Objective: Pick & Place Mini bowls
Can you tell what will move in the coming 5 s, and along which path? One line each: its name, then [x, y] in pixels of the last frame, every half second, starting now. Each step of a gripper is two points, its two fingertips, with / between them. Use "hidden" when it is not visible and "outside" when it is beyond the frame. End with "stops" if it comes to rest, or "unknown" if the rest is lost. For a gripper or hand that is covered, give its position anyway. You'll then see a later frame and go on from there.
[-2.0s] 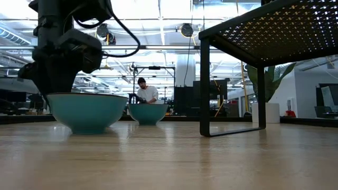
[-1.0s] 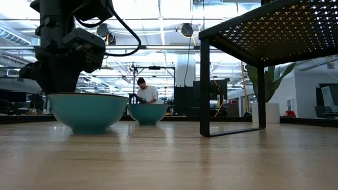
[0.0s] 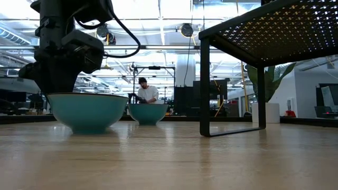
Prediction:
teal bowl with patterned interior: [88, 112] [105, 79] [153, 23] [181, 2] [192, 6] [191, 7] [192, 3] [196, 4] [200, 7] hidden hidden
robot's left gripper: [57, 109]/[64, 106] [73, 92]/[73, 91] [146, 1]/[147, 1] outside outside outside outside outside outside outside [160, 12]/[160, 10]
robot's right gripper: outside outside outside outside outside [204, 8]/[212, 4] [207, 13]/[215, 9] [210, 3]/[211, 2] [211, 2]/[211, 2] outside outside

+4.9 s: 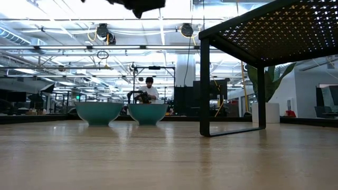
robot's left gripper: [164, 4]/[164, 2] [159, 10]/[158, 8] [159, 9]/[158, 6] [158, 9]/[157, 7] [158, 10]/[157, 7] [158, 11]/[157, 9] stops

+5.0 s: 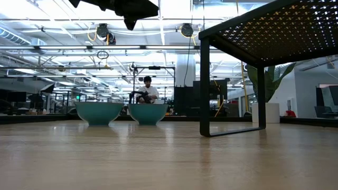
robot's left gripper: [157, 13]/[157, 9] [137, 33]/[139, 29] [92, 69]/[103, 65] [67, 98]/[81, 98] [68, 110]/[82, 110] [76, 110]/[87, 108] [78, 110]/[85, 109] [78, 110]/[85, 109] [77, 110]/[87, 109] [82, 113]/[90, 112] [82, 114]/[90, 111]

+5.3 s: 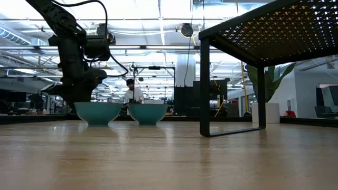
teal bowl with patterned interior: [98, 113] [97, 113] [96, 113] [96, 113] [96, 113] [96, 113] [96, 108] [126, 53] [166, 11] [188, 10] [196, 12]
robot's left gripper: [80, 114]/[87, 112] [80, 114]/[86, 112] [84, 108]/[90, 106] [78, 109]/[84, 108] [78, 109]/[84, 108] [78, 110]/[83, 108] [82, 106]/[83, 105] [113, 57]/[113, 57] outside outside outside
robot's right gripper: outside outside outside outside outside outside outside outside outside [205, 2]/[211, 4] [207, 13]/[215, 12]

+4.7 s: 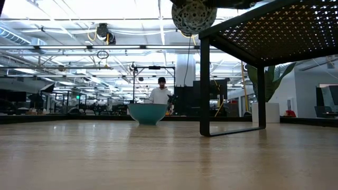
teal bowl with patterned interior: [194, 13] [197, 11] [200, 10] [203, 13] [205, 15] hidden hidden hidden hidden hidden hidden
robot's left gripper: outside outside outside outside outside [131, 23]/[131, 22] [125, 37]/[125, 36] [125, 37]/[125, 36] [125, 39]/[125, 39] [124, 43]/[125, 43] [124, 45]/[124, 44]
robot's right gripper: [204, 10]/[212, 10] [208, 14]/[215, 13] [214, 14]/[214, 14] [215, 17]/[215, 17] [216, 13]/[216, 13] outside outside outside outside outside outside

